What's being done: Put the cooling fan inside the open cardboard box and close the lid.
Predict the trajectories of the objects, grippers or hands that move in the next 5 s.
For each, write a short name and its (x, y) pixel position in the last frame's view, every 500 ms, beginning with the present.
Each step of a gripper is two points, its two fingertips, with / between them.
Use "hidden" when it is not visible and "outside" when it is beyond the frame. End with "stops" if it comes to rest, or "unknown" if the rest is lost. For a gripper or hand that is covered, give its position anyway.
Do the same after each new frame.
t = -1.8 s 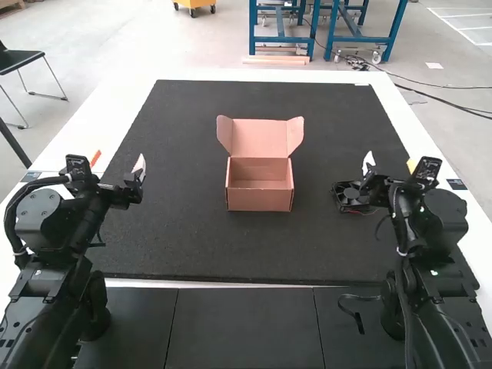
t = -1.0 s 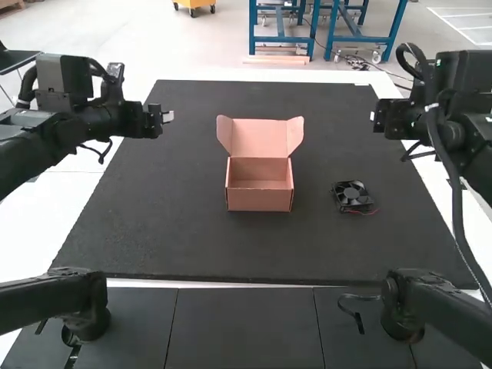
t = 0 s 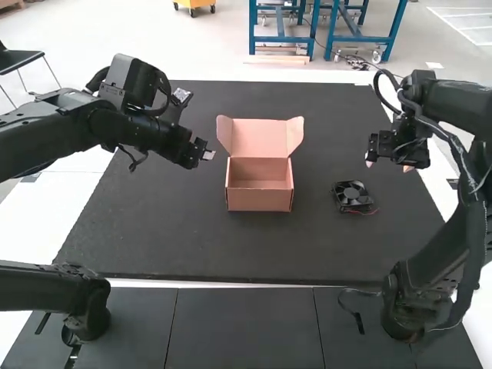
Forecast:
black cooling fan: (352, 196) (352, 196) (352, 196) (352, 196) (352, 196) (353, 194) (353, 193) (339, 194) (310, 190) (281, 185) (264, 180)
robot's left gripper: (179, 140)/(210, 154) (169, 137)/(200, 153) (169, 129)/(200, 145) (169, 129)/(200, 145) (169, 129)/(200, 145) (168, 122)/(200, 138) (166, 130)/(198, 146) (161, 147)/(192, 163) (162, 144)/(194, 159) (163, 152)/(194, 167) (162, 150)/(193, 167)
robot's right gripper: (371, 164)/(404, 167) (368, 176)/(399, 177) (374, 185)/(404, 184) (366, 187)/(394, 186) (364, 194)/(392, 194) (367, 195)/(379, 194) (368, 195)/(368, 195) (369, 190)/(369, 190) (328, 178)/(328, 178) (295, 182)/(295, 182) (279, 187)/(279, 187)

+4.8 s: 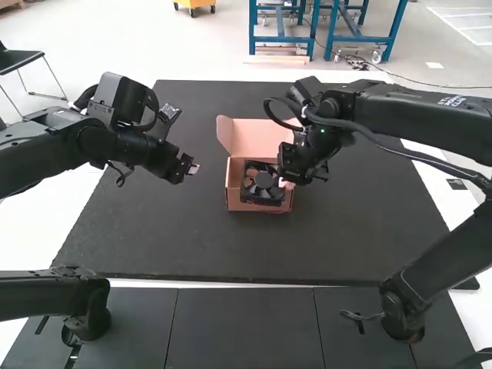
black cooling fan: (264, 183) (264, 176) (265, 168) (266, 161) (263, 169) (261, 177) (258, 185) (257, 187) stops
robot's left gripper: (163, 152)/(194, 168) (162, 154)/(191, 172) (160, 155)/(189, 175) (158, 154)/(189, 172) (159, 153)/(189, 171) (160, 153)/(191, 170) (161, 152)/(191, 168) (164, 144)/(196, 157) (150, 127)/(184, 134) (160, 124)/(192, 130) (167, 121)/(198, 126)
robot's right gripper: (283, 186)/(283, 186) (271, 176)/(271, 176) (283, 166)/(283, 166) (282, 161)/(282, 161) (278, 171)/(278, 171) (277, 178)/(277, 178) (274, 184)/(274, 184) (260, 168)/(286, 166) (262, 126)/(289, 122) (283, 134)/(309, 127) (287, 133)/(312, 128)

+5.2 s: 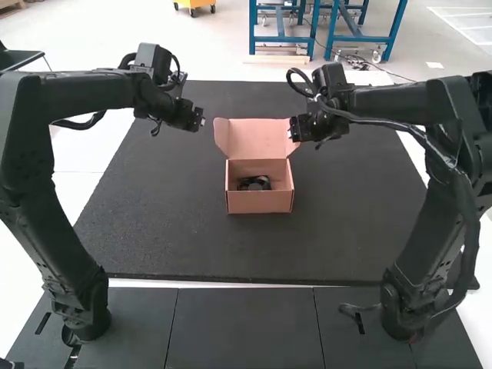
robot's left gripper: (169, 118)/(200, 123) (172, 118)/(202, 124) (175, 122)/(204, 127) (184, 130)/(212, 134) (190, 132)/(219, 134) (194, 132)/(222, 135) (194, 133)/(222, 135) (194, 132)/(222, 134) (195, 132)/(223, 135) (196, 127)/(225, 130) (200, 130)/(228, 133)
robot's right gripper: (293, 136)/(317, 132) (292, 122)/(313, 119) (293, 125)/(313, 122) (293, 120)/(313, 117) (293, 122)/(312, 119) (296, 118)/(307, 117) (295, 126)/(306, 125) (297, 125)/(302, 124) (298, 122)/(301, 121) (297, 122)/(297, 122) (296, 123)/(296, 123)

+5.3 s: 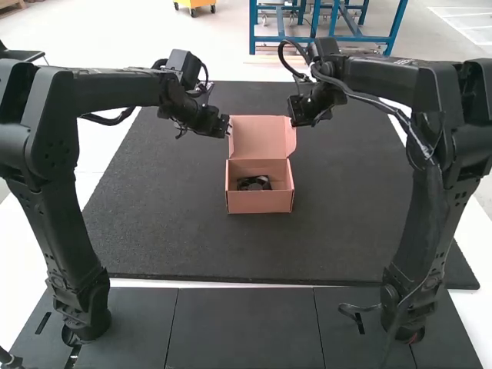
pink cardboard box: (261, 165) (260, 164) (259, 163) (259, 165) (259, 167) (259, 169) (259, 171) (259, 174) (260, 176) stops
robot's left gripper: (199, 131)/(228, 133) (197, 134)/(227, 137) (197, 138)/(227, 141) (196, 141)/(225, 145) (194, 140)/(223, 144) (194, 148)/(223, 152) (197, 157)/(226, 163) (191, 166)/(220, 173) (173, 150)/(203, 159) (177, 130)/(207, 137) (185, 125)/(216, 132)
robot's right gripper: (292, 124)/(292, 124) (292, 129)/(292, 129) (284, 140)/(284, 140) (287, 147)/(287, 147) (288, 151)/(288, 151) (289, 159)/(289, 159) (291, 164)/(291, 164) (292, 168)/(292, 168) (291, 177)/(291, 177) (281, 179)/(300, 174) (275, 144)/(302, 136)

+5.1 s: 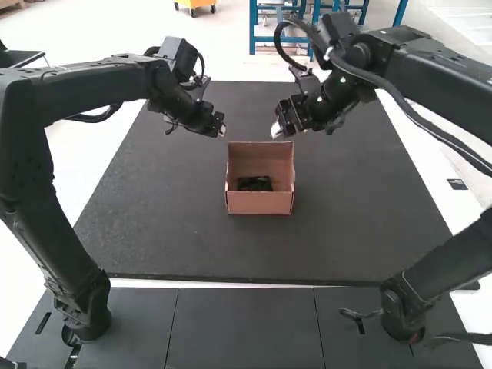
robot's left gripper: (189, 125)/(220, 132) (193, 123)/(224, 127) (199, 139)/(229, 144) (198, 153)/(228, 158) (199, 168)/(228, 172) (202, 165)/(230, 169) (203, 176)/(231, 180) (204, 179)/(232, 184) (190, 152)/(220, 156) (157, 139)/(189, 141) (127, 137)/(162, 140)
robot's right gripper: (276, 134)/(304, 126) (299, 134)/(328, 130) (303, 160)/(332, 155) (304, 161)/(332, 156) (304, 163)/(332, 157) (304, 163)/(332, 157) (303, 164)/(331, 158) (303, 164)/(331, 158) (300, 154)/(329, 149) (325, 121)/(361, 120) (349, 129)/(386, 128)

